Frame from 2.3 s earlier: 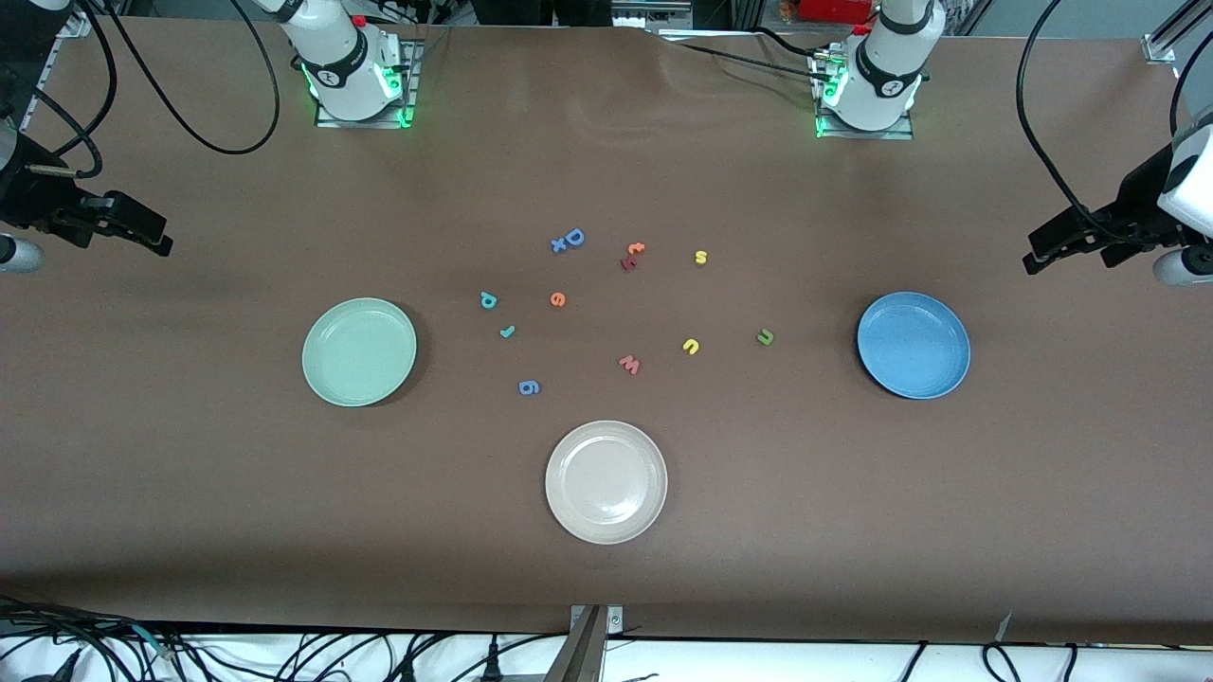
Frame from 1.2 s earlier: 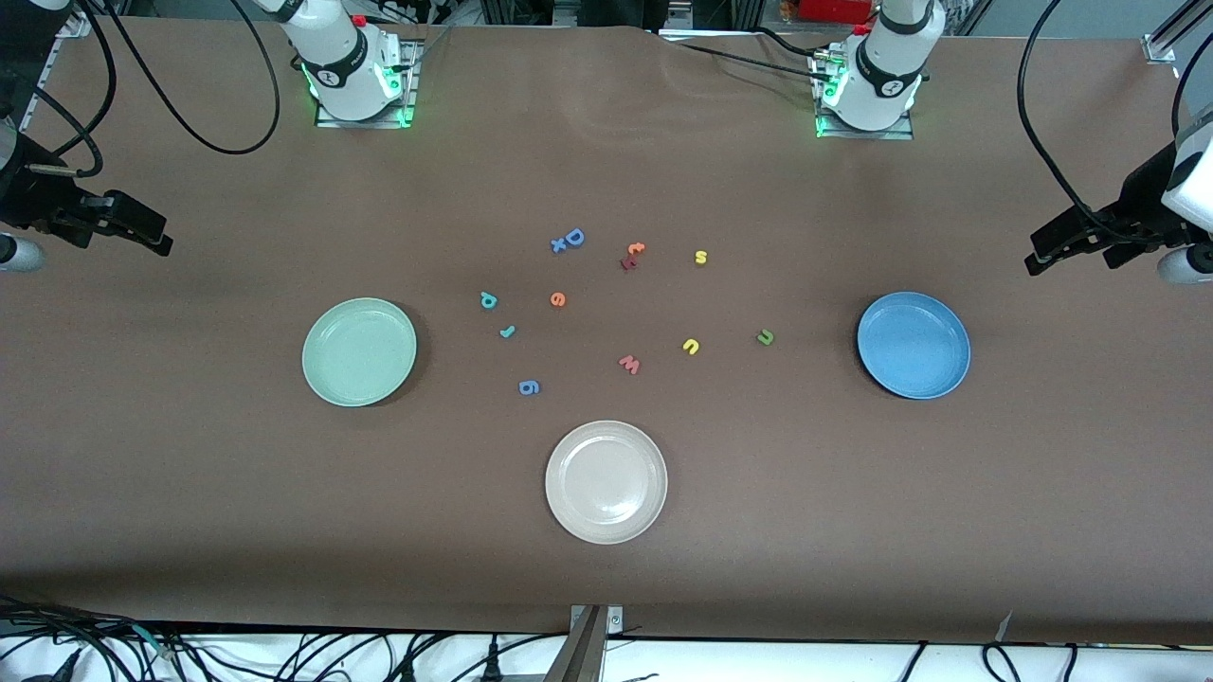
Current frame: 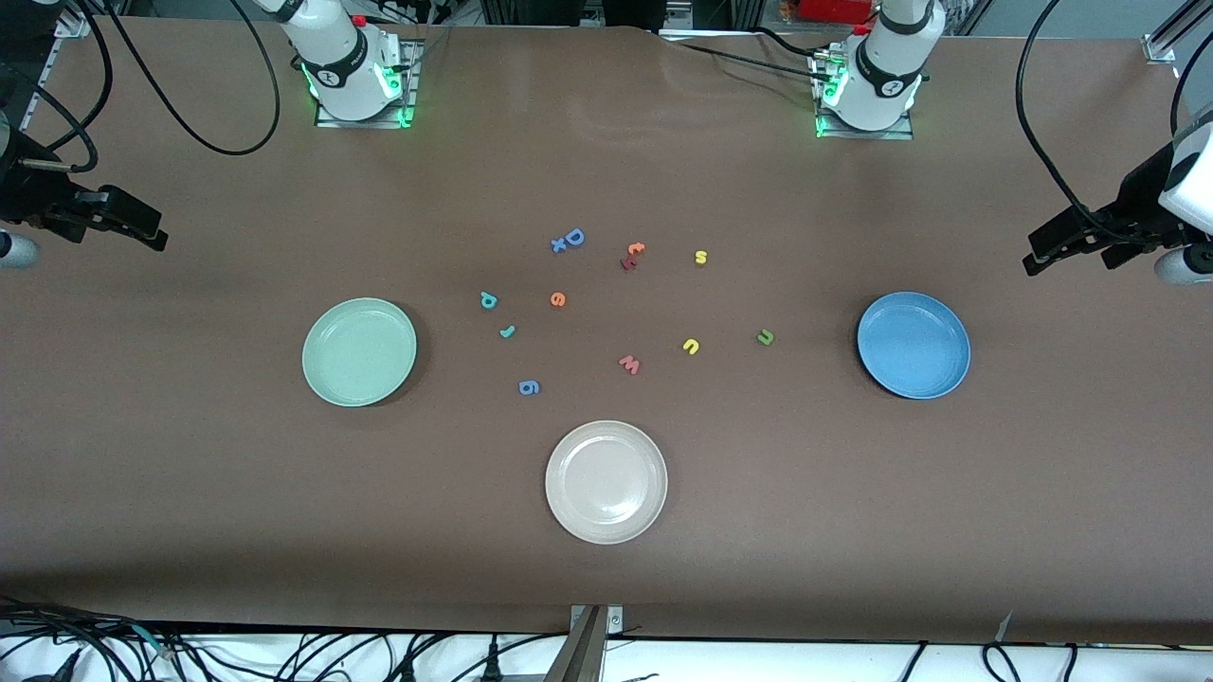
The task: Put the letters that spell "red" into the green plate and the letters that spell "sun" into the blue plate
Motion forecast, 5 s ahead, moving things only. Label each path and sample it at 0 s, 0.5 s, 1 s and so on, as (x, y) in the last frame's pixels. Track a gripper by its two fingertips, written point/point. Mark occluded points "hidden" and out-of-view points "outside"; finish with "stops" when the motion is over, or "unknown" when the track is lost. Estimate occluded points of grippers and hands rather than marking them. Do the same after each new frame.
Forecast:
robot's right gripper: (88, 238)/(163, 245) (88, 237)/(163, 244) (76, 235)/(152, 242) (80, 206)/(156, 213) (80, 209)/(156, 217) (60, 221)/(136, 230) (15, 216)/(91, 229) (23, 216)/(99, 228) (42, 212)/(116, 224) (50, 216)/(124, 227) (58, 220)/(130, 231)

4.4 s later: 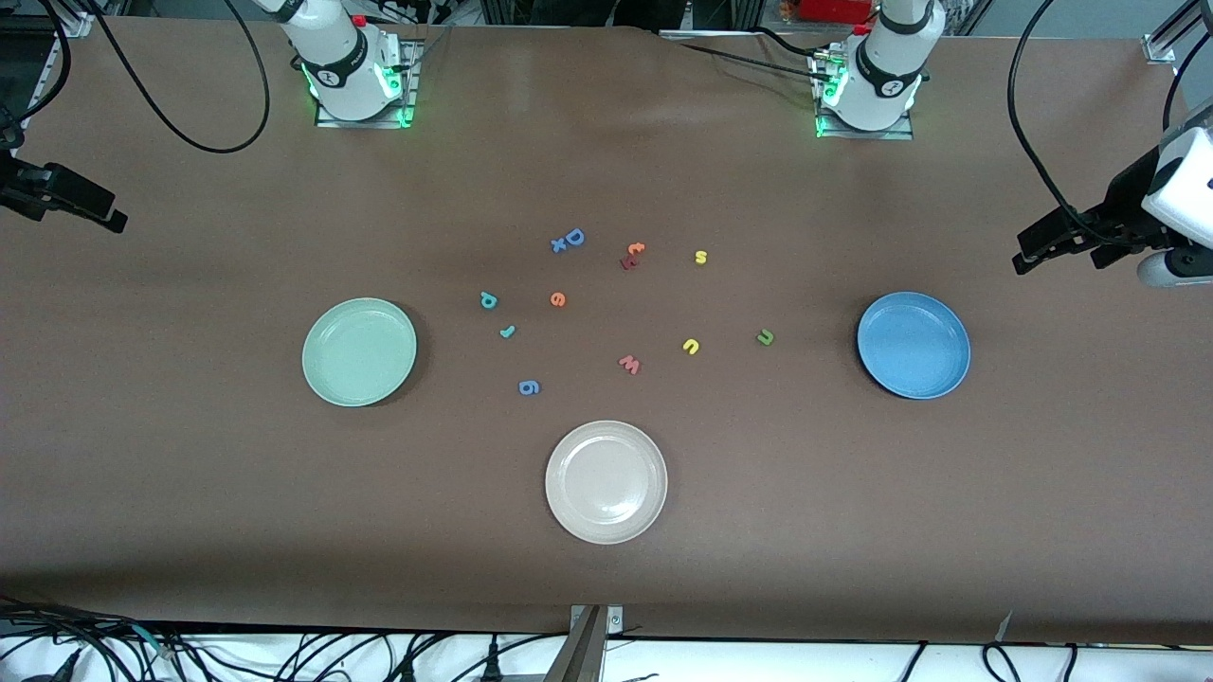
robot's left gripper: (1018, 266)/(1090, 261) (1018, 266)/(1090, 261) (1009, 265)/(1081, 261) (1001, 263)/(1073, 260) (980, 256)/(1053, 255) (929, 246)/(1003, 252) (849, 291)/(914, 302) (799, 304)/(854, 329) (766, 319)/(810, 352) (764, 325)/(804, 354) (745, 320)/(782, 346)
robot's right gripper: (49, 216)/(123, 227) (57, 219)/(129, 230) (82, 226)/(155, 234) (157, 244)/(226, 247) (286, 284)/(350, 280) (409, 299)/(466, 306) (515, 290)/(561, 310) (538, 297)/(575, 318) (539, 295)/(568, 312) stops

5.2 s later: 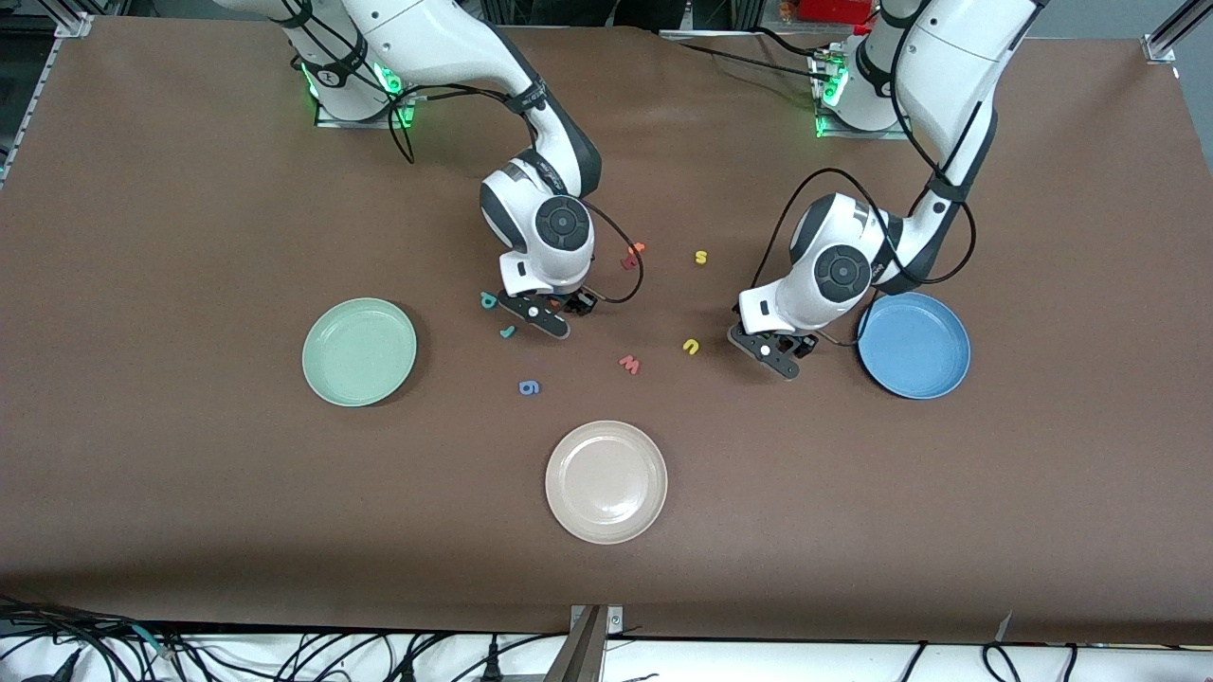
robot's left gripper: (744, 321)/(779, 346) (749, 325)/(786, 349) (750, 326)/(786, 349) (753, 328)/(781, 347) (760, 336)/(773, 344) (772, 350)/(784, 358) (850, 371)/(863, 380) (902, 352)/(914, 361) (894, 338)/(918, 355) (837, 337)/(866, 356) (756, 303)/(796, 313)
robot's right gripper: (546, 296)/(567, 308) (548, 296)/(567, 306) (551, 296)/(564, 304) (507, 303)/(521, 309) (399, 337)/(415, 340) (360, 338)/(375, 339) (361, 336)/(377, 337) (354, 334)/(388, 337) (378, 331)/(428, 338) (451, 325)/(496, 343) (488, 330)/(513, 345)

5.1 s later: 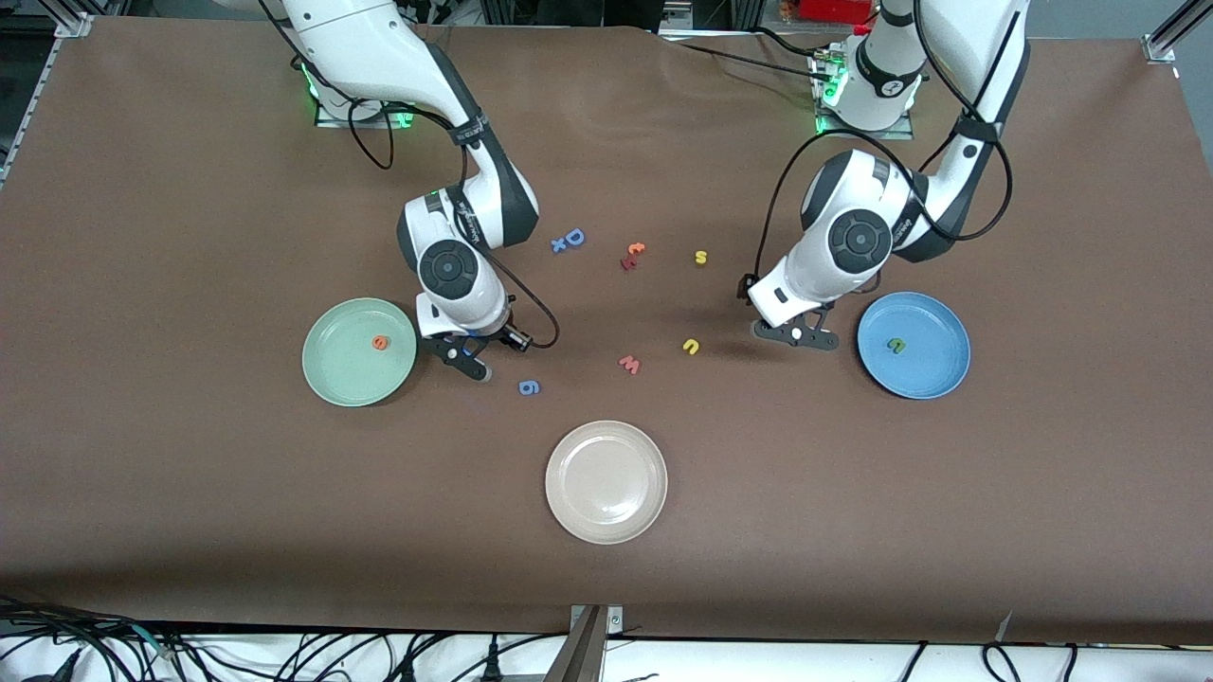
robot's left gripper: (749, 298)/(791, 306) (707, 260)/(752, 265) (690, 257)/(734, 258) (684, 254)/(726, 253) (685, 251)/(721, 251) (693, 252)/(708, 253) (699, 257)/(710, 258) (774, 293)/(786, 296) (873, 317)/(885, 322) (883, 331)/(894, 335) (873, 334)/(912, 350)
robot's right gripper: (491, 329)/(515, 345) (495, 327)/(517, 342) (499, 332)/(509, 338) (481, 336)/(490, 341) (402, 348)/(413, 350) (345, 351)/(355, 352) (342, 350)/(355, 352) (347, 342)/(393, 348) (434, 312)/(480, 330) (462, 301)/(502, 325) (463, 286)/(498, 310)

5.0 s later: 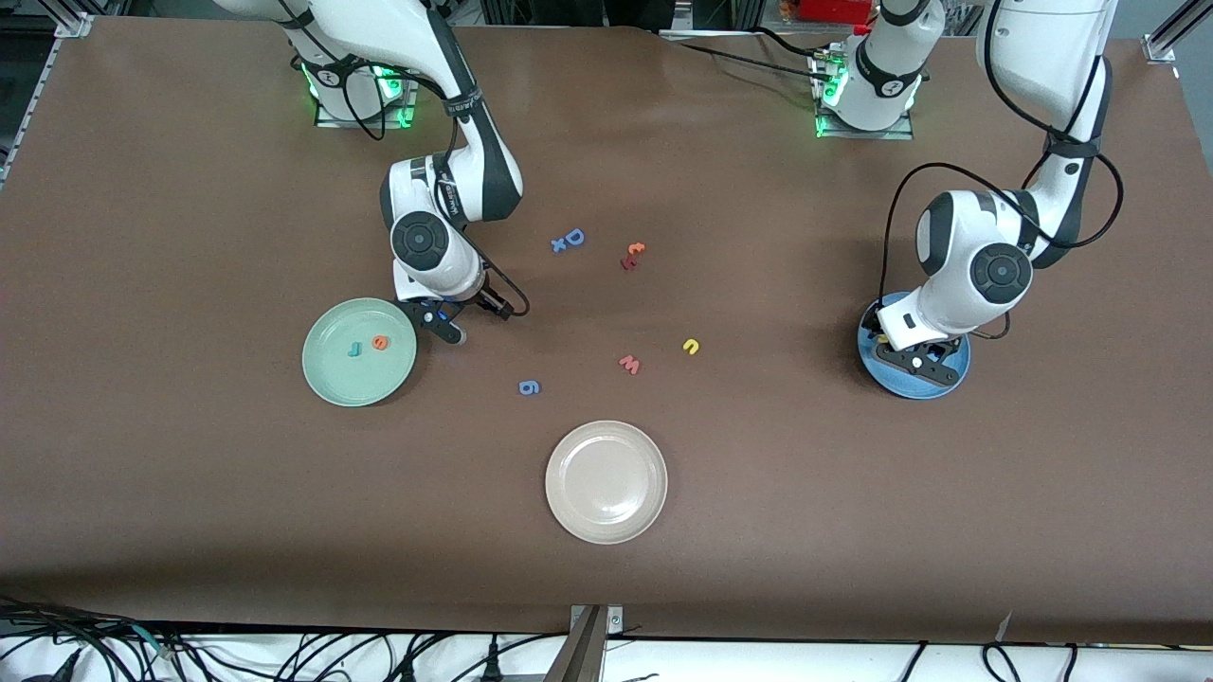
yellow letter n: (690, 347) (690, 347) (690, 347) hidden (690, 347) (690, 347) hidden hidden hidden hidden (908, 337)
robot's left gripper: (872, 334)/(912, 350) (797, 333)/(845, 353) (721, 329)/(766, 356) (695, 334)/(735, 361) (681, 337)/(718, 364) (686, 347)/(706, 362) (700, 358)/(711, 366) (821, 389)/(832, 400) (894, 361)/(905, 371) (897, 334)/(919, 354) (947, 345)/(997, 386)
robot's right gripper: (463, 286)/(498, 310) (466, 287)/(499, 310) (472, 287)/(501, 309) (478, 292)/(498, 307) (482, 294)/(496, 305) (484, 297)/(498, 307) (415, 314)/(431, 321) (359, 337)/(377, 342) (351, 367)/(370, 372) (342, 369)/(375, 377) (340, 354)/(387, 364)

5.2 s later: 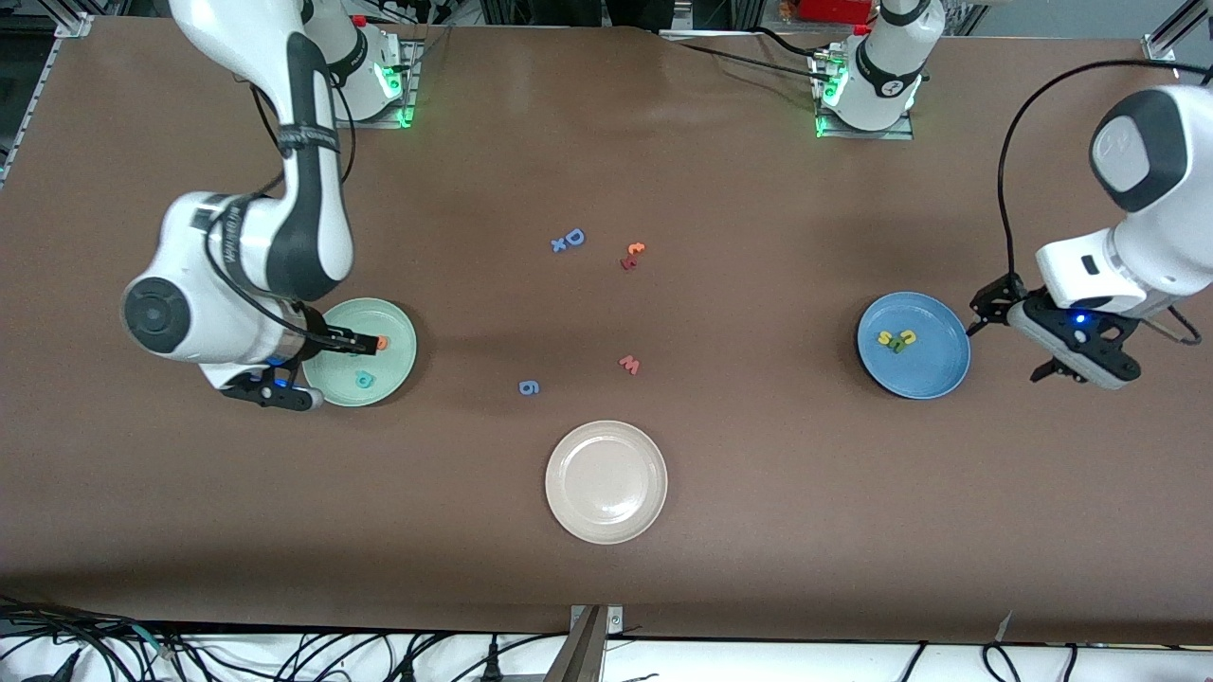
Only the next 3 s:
robot's left gripper: (972, 331)/(1031, 372) (943, 295)/(1011, 321) (981, 297)/(1059, 322) (1012, 275)/(1091, 292) (1001, 248)/(1077, 265) stops
robot's right gripper: (319, 333)/(370, 343) (256, 283)/(321, 288) (191, 269)/(261, 268) (176, 282)/(246, 276) (123, 265)/(194, 263) (93, 231)/(165, 232) (87, 235)/(160, 236)

